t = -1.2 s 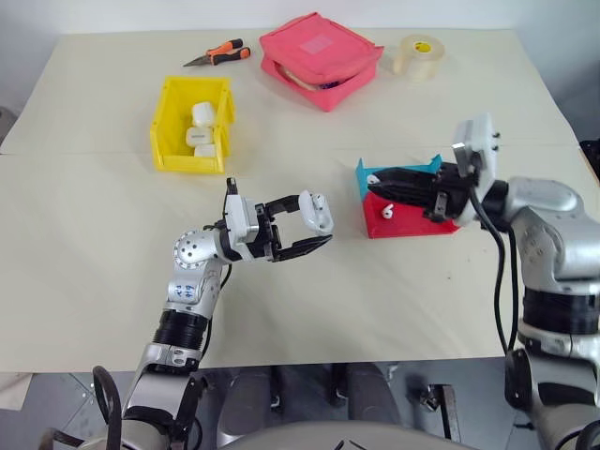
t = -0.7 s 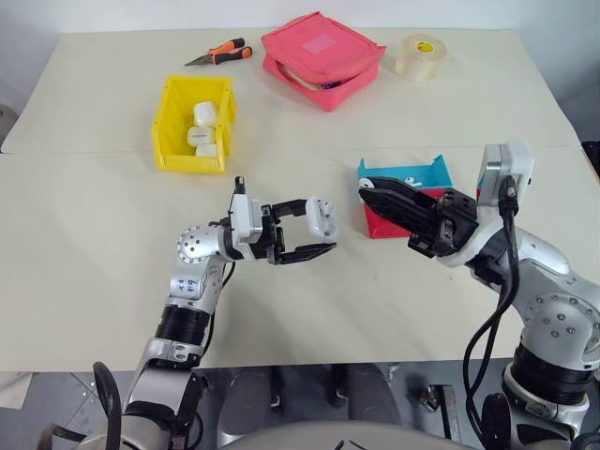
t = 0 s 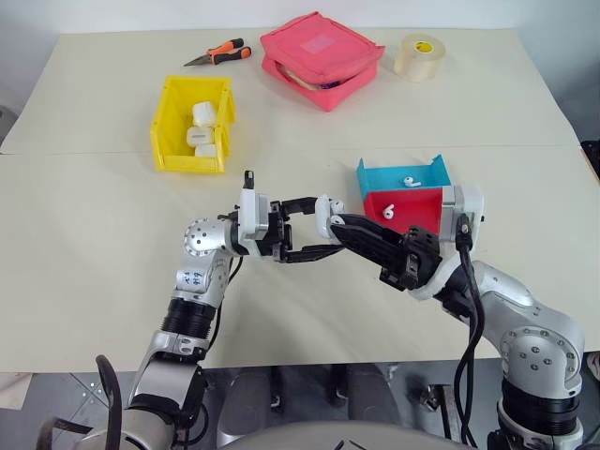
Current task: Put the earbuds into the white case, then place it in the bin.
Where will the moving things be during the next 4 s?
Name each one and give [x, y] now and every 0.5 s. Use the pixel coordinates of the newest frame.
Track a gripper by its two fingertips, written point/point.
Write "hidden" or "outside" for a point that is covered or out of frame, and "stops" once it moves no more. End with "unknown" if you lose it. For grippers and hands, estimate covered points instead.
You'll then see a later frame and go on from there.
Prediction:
white earbud charging case: [329, 218] [328, 226] [326, 229] [324, 226] [325, 223] [328, 220] [332, 216] [308, 164] [203, 102]
white earbud: [337, 220] [336, 230] [334, 235] [332, 234] [333, 234] hidden hidden hidden hidden
left gripper: [336, 202]/[345, 247] [334, 210]/[343, 254] [332, 213]/[340, 256] [329, 210]/[338, 253] [331, 206]/[338, 250] [334, 202]/[338, 244] [338, 198]/[340, 238] [308, 151]/[321, 187] [194, 94]/[225, 116]
right gripper: [330, 227]/[337, 215] [330, 237]/[335, 224] [328, 241]/[333, 228] [333, 240]/[338, 226] [339, 229]/[343, 218] [318, 215]/[320, 208] [309, 208]/[309, 203] [382, 184]/[383, 179] [414, 207]/[423, 173]

